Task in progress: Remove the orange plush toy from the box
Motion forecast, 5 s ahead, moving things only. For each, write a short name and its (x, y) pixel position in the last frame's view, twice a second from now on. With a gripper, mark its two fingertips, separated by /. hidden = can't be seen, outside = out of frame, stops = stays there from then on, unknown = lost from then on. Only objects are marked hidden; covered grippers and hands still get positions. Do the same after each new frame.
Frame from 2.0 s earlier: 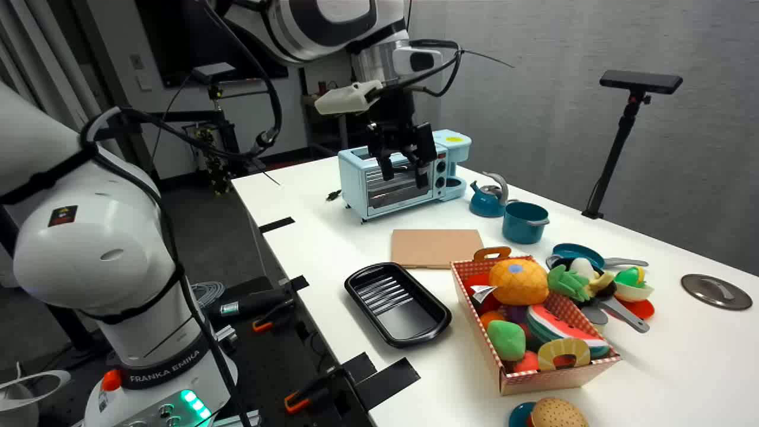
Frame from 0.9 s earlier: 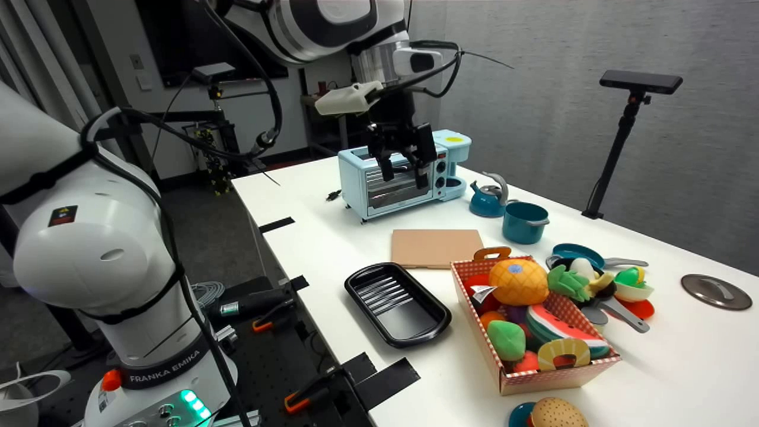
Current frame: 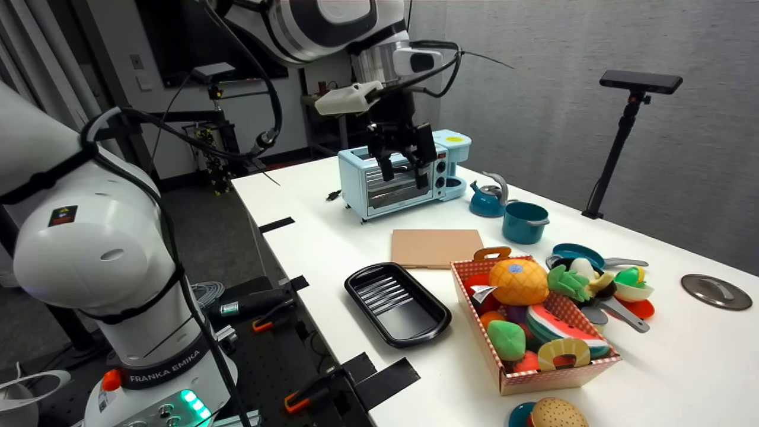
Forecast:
gripper: (423, 186)/(391, 180) (423, 186)/(391, 180) (423, 186)/(391, 180) (423, 187)/(391, 181) (422, 193)/(391, 185) (430, 206)/(400, 196) (452, 223)/(421, 211) (479, 233)/(445, 223) (503, 255)/(469, 241) (528, 266)/(494, 252) (530, 277)/(498, 263)

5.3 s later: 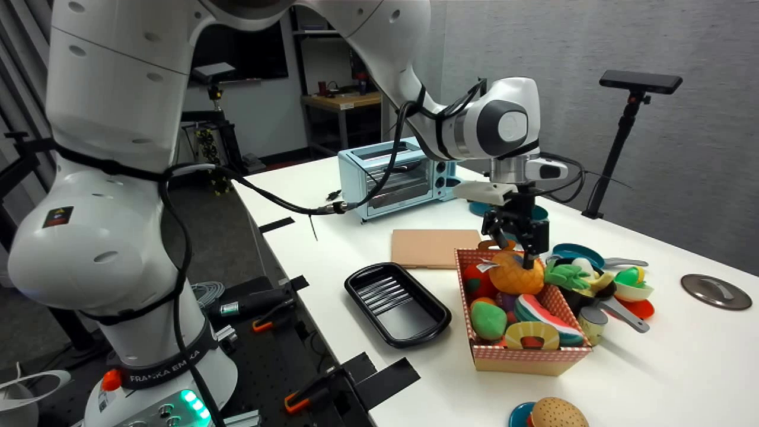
orange plush pineapple: (531, 273) (529, 268) (530, 261) (548, 224) (554, 195) (544, 186) (537, 195) (529, 188) (526, 209) (523, 237) (523, 251)
red checkered box of toy food: (521, 313) (517, 306) (515, 300) stops
gripper: (528, 270)/(502, 259) (523, 268)/(515, 265) (525, 263)/(525, 263) (551, 228)/(551, 228) (558, 195)/(558, 195) (548, 185)/(548, 185) (543, 198)/(543, 198) (533, 192)/(533, 192) (527, 184)/(527, 184) (533, 201)/(521, 193) (534, 210)/(513, 196)

